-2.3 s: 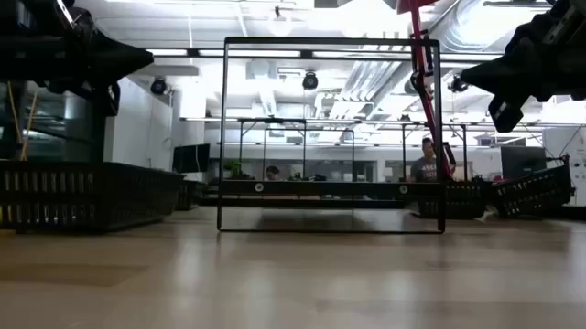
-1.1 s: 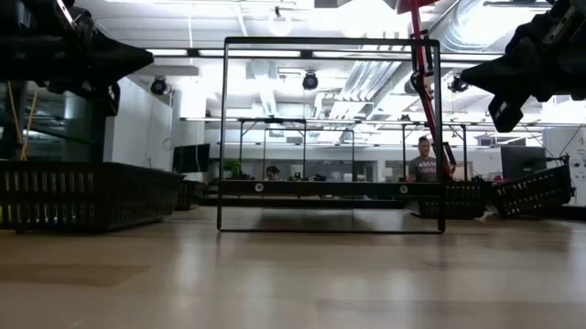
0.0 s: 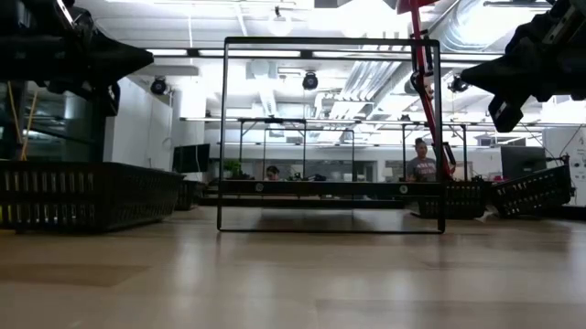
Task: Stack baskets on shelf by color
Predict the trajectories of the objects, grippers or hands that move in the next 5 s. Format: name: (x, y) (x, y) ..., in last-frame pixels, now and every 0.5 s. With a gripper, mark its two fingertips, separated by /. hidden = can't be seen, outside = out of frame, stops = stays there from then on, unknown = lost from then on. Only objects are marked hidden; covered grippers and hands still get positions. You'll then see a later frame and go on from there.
black slotted basket: (451, 199) (451, 199) (451, 199) (451, 199) (451, 199) (451, 199) (451, 199) (451, 199) (451, 199) (447, 180) (413, 90)
black slotted basket: (528, 190) (528, 190) (528, 190) (528, 190) (528, 190) (528, 190) (528, 190) (528, 190) (528, 190) (531, 191) (539, 195)
robot's right gripper: (461, 79)/(461, 79) (461, 79)/(461, 79) (461, 79)/(461, 79) (461, 79)/(461, 79) (458, 75)/(458, 75) outside (467, 77)/(468, 84) (455, 172)/(456, 168) (451, 192)/(452, 183) (461, 201)/(461, 200) (438, 58)/(438, 58)

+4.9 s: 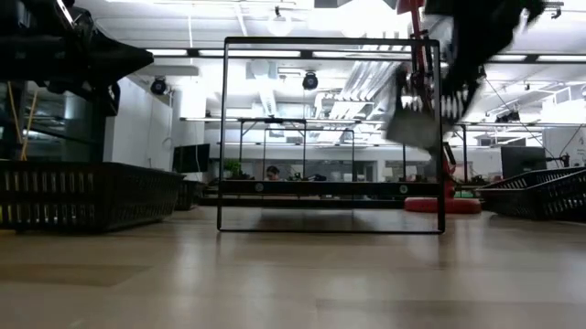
black slotted basket: (430, 105) (357, 82) (324, 120) (319, 127) (317, 126) (317, 137) (317, 147) (317, 154) stops
robot's right gripper: (441, 94)/(441, 94) (402, 91)/(402, 91) (378, 138)/(378, 138) (385, 137)/(385, 137) (384, 136)/(384, 136) (383, 133)/(383, 132) (390, 137)/(363, 126) (402, 98)/(388, 96) (367, 107)/(367, 107) (412, 135)/(412, 135) (396, 169)/(396, 169)

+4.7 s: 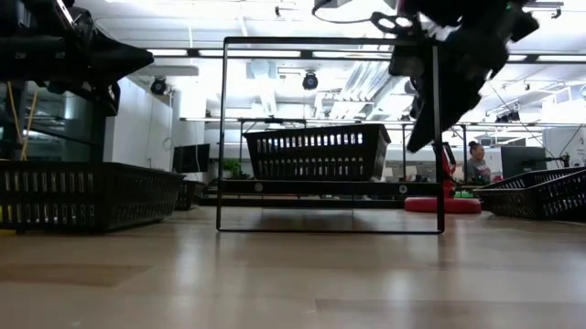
robot's left gripper: (151, 57)/(151, 56) (151, 57)/(151, 57) (151, 57)/(151, 57) (151, 36)/(151, 36) (156, 35)/(156, 34) (234, 72)/(234, 71) (303, 123)/(303, 123) (298, 164)/(298, 164) (277, 170)/(277, 170) (261, 167)/(261, 167) (261, 63)/(261, 63)
robot's right gripper: (408, 153)/(408, 153) (389, 165)/(389, 165) (379, 150)/(379, 150) (335, 81)/(335, 81) (399, 80)/(399, 80) (433, 62)/(433, 62) (433, 55)/(433, 55) (431, 57)/(431, 57) (432, 57)/(432, 57) (429, 59)/(429, 59) (467, 85)/(469, 87)

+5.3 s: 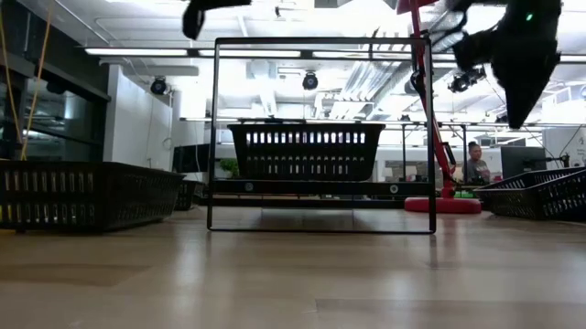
black slotted basket: (539, 195) (539, 195) (539, 195) (552, 184) (513, 80) (373, 26) (295, 62) (301, 77) (304, 83) (307, 86) (311, 98)
robot's right gripper: (514, 130)/(516, 130) (571, 181)/(563, 166) (563, 196)/(557, 180) (560, 173)/(559, 172) (552, 26)/(551, 27) (434, 5)/(434, 5) (354, 60)/(354, 60) (356, 73)/(356, 73) (371, 71)/(371, 71) (372, 70)/(372, 70) (371, 70)/(355, 69)

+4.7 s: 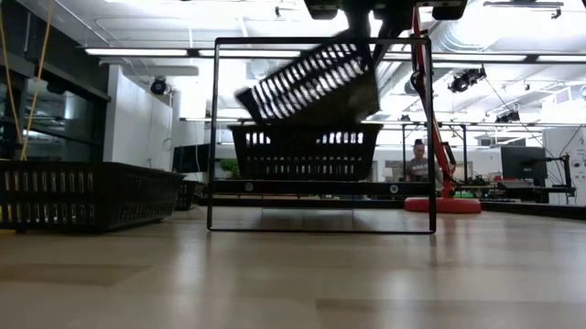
black slotted basket: (309, 89) (313, 104) (316, 119) (317, 122) (317, 122) (312, 135) (312, 145) stops
robot's left gripper: outside outside outside (220, 36)/(220, 36) (223, 147)/(223, 147) (245, 153)/(245, 153) (245, 154)/(245, 154) (240, 152)/(240, 152) (209, 129)/(209, 129) (190, 89)/(192, 86) (178, 150)/(176, 150)
robot's right gripper: (373, 71)/(368, 71) (365, 72)/(347, 70) (390, 43)/(389, 43) (436, 69)/(436, 69) (399, 89)/(399, 89) (379, 99)/(379, 99) (387, 104)/(387, 104) (400, 91)/(400, 91) (412, 82)/(412, 82) stops

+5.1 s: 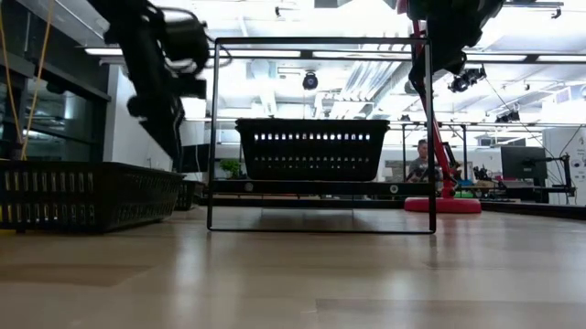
black slotted basket: (175, 195) (175, 195) (192, 142) (242, 81) (289, 69) (314, 58) (323, 71) (331, 83) (329, 93) (321, 129) (320, 142)
robot's left gripper: (179, 159)/(175, 161) (170, 196)/(167, 202) (178, 163)/(178, 164) (202, 45)/(202, 45) (255, 76)/(255, 76) (242, 85)/(242, 85) (245, 82)/(245, 82) (268, 80)/(260, 85) (284, 79)/(262, 91) (279, 73)/(258, 85) (273, 77)/(256, 82)
robot's right gripper: (411, 80)/(411, 80) (410, 81)/(410, 81) (410, 81)/(410, 81) (413, 74)/(413, 74) (415, 72)/(415, 72) (414, 72)/(414, 72) (413, 70)/(413, 70) (412, 70)/(412, 70) stops

